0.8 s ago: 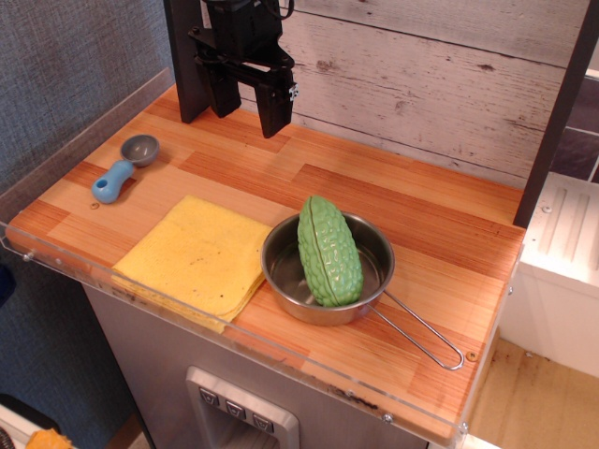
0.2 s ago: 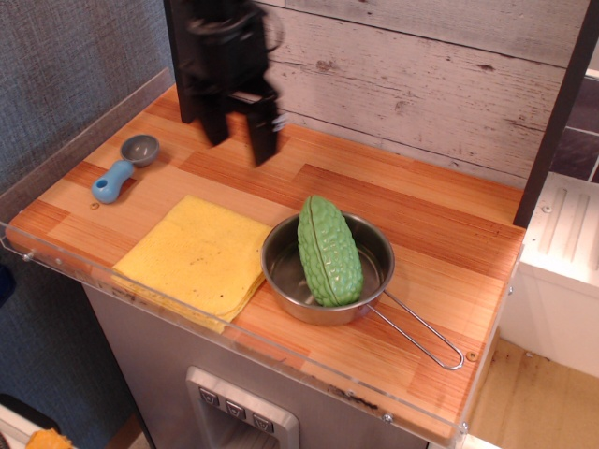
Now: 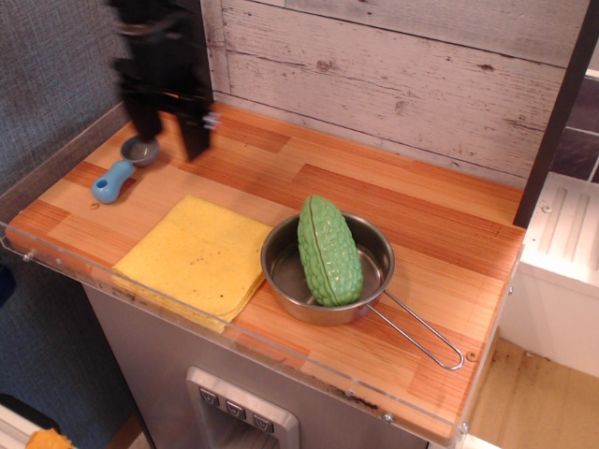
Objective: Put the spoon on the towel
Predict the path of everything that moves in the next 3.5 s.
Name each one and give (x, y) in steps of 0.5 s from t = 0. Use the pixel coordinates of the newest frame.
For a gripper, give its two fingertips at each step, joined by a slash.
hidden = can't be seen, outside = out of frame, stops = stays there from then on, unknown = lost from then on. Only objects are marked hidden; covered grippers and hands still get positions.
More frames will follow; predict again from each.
blue-handled gray spoon: (126, 167) (126, 167) (126, 167) (121, 155) (156, 161) (163, 186) (170, 211) (177, 235)
black robot gripper: (149, 139)/(195, 157) (113, 159)/(159, 178) (94, 173)/(134, 191) (100, 167)/(124, 179) (135, 177)/(158, 187) (139, 175)/(171, 189) (144, 174)/(184, 191) (148, 172)/(197, 192)

